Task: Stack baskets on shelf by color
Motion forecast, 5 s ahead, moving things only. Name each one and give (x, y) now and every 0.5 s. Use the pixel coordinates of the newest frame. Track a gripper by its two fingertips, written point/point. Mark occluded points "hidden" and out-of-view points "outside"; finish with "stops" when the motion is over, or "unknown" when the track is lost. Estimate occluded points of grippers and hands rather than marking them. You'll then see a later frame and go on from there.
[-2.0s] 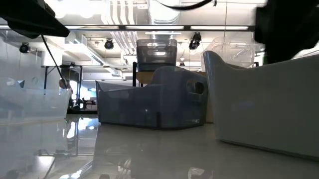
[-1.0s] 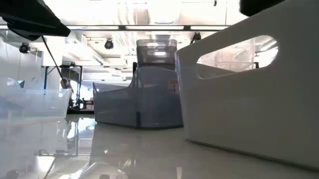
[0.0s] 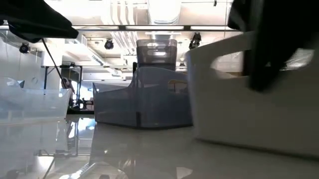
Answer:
white plastic basket: (264, 93) (251, 47) (231, 11) (220, 34) (223, 59) (217, 60) (224, 75) (228, 91) stops
robot's left gripper: (75, 33)/(69, 27) (77, 42)/(71, 36) (83, 43)/(78, 37) (83, 41)/(79, 35) (84, 41)/(80, 35) (84, 41)/(80, 35) (84, 40)/(80, 34) (84, 40)/(80, 34) (83, 38)/(78, 31) (87, 25)/(81, 19) (55, 27)/(47, 25)
robot's right gripper: (257, 80)/(250, 82) outside outside (235, 31)/(235, 31) (238, 48)/(238, 48) (222, 49)/(222, 49) (229, 59)/(229, 59) (236, 47)/(228, 51) (264, 37)/(257, 39) outside outside

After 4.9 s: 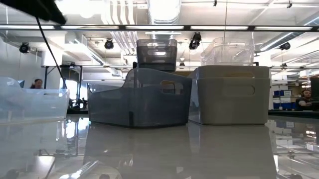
clear plastic basket: (25, 102) (25, 102) (25, 102) (21, 101) (21, 96) (33, 92) (42, 94) (50, 94) (50, 94) (60, 82) (117, 5)
robot's left gripper: (62, 24)/(50, 21) outside outside outside outside outside outside outside outside (2, 86)/outside (18, 75)/(7, 60)
robot's right gripper: outside outside outside outside outside outside outside outside outside/(17, 50) (50, 69)/(51, 69) outside

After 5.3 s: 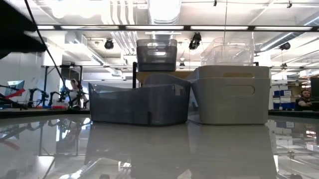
clear plastic basket: hidden (224, 4) (223, 20) (223, 34) (226, 40) (227, 39) (229, 44) (229, 48) (228, 47) (225, 46) (223, 44)
robot's left gripper: (44, 45)/(35, 28) (74, 42)/(71, 28) (79, 45)/(77, 33) (79, 45)/(77, 31) (79, 45)/(77, 31) (80, 45)/(78, 32) (82, 46)/(80, 33) (82, 46)/(81, 33) (87, 42)/(84, 31) (103, 41)/(102, 30) (111, 40)/(112, 29)
robot's right gripper: outside (229, 9)/(229, 9) (230, 29)/(230, 29) (238, 36)/(238, 36) (239, 36)/(239, 36) (238, 32)/(236, 32) (241, 32)/(239, 32) (226, 18)/(227, 20) (200, 18)/(200, 18) outside (207, 35)/(207, 35)

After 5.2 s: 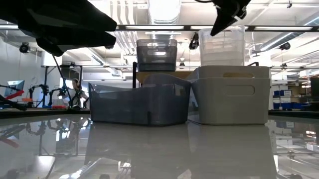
white plastic basket: hidden hidden hidden hidden hidden hidden hidden (292, 44) (242, 17) (229, 47) (232, 61)
robot's right gripper: (212, 34)/(212, 34) (232, 33)/(232, 33) (237, 34)/(237, 34) (240, 28)/(240, 28) outside outside outside outside outside (200, 38)/(200, 38) (197, 46)/(200, 47)

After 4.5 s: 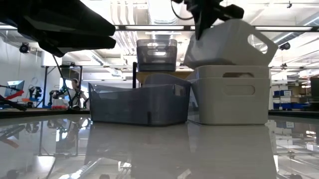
white plastic basket: (229, 91) (229, 91) (229, 91) (229, 91) (230, 91) (230, 91) (231, 91) (228, 91) (220, 93) (209, 96) (208, 96)
white plastic basket: (229, 101) (229, 101) (229, 101) (229, 101) (230, 101) (231, 101) (231, 101) (228, 102) (220, 102) (209, 103) (208, 103)
white plastic basket: (229, 47) (232, 61) (225, 66) (225, 66) (225, 63) (224, 58) (227, 76) (226, 80) (219, 84) (208, 88) (207, 89)
robot's left gripper: (111, 43)/(110, 33) (111, 43)/(109, 32) (111, 42)/(110, 32) (111, 42)/(110, 31) (112, 41)/(111, 30) (112, 41)/(111, 29) (112, 41)/(111, 29) (112, 40)/(111, 28) (112, 39)/(111, 28) stops
robot's right gripper: (200, 38)/(200, 38) (197, 46)/(200, 47) outside/(215, 0) (256, 19)/(245, 23) (256, 50)/(251, 50) (235, 31)/(235, 31) (246, 49)/(244, 50) (254, 51)/(240, 55) (223, 74)/(219, 72) (210, 72)/(209, 69) (235, 88)/(232, 85)

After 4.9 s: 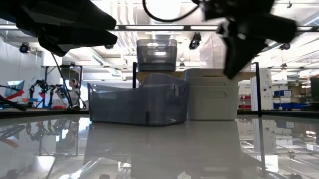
white plastic basket: (209, 96) (203, 97) (198, 98) (194, 98) stops
white plastic basket: (209, 103) (203, 103) (198, 104) (194, 104) stops
white plastic basket: (208, 88) (202, 91) (197, 92) (194, 92) stops
dark grey translucent basket: (139, 101) (139, 101) (133, 101) (127, 102) (125, 102) (125, 102) (146, 102) (160, 102) (160, 102) (139, 90) (155, 36)
robot's left gripper: (112, 39)/(110, 27) (113, 38)/(111, 26) (113, 36)/(112, 23) (114, 34)/(112, 20) (91, 13)/outside (69, 81)/(74, 82) (83, 50)/(80, 48) (92, 15)/(85, 14) (121, 75)/(100, 84) (101, 97)/(100, 97) (123, 10)/(123, 10)
robot's right gripper: (230, 75)/(226, 72) (216, 104)/(216, 104) (197, 98)/(197, 98) (181, 93)/(181, 93) (186, 84)/(186, 84) (263, 21)/(263, 21) (278, 0)/(278, 0) (277, 3)/(277, 3) (277, 7)/(277, 7) (278, 24)/(278, 24) (278, 22)/(278, 22)

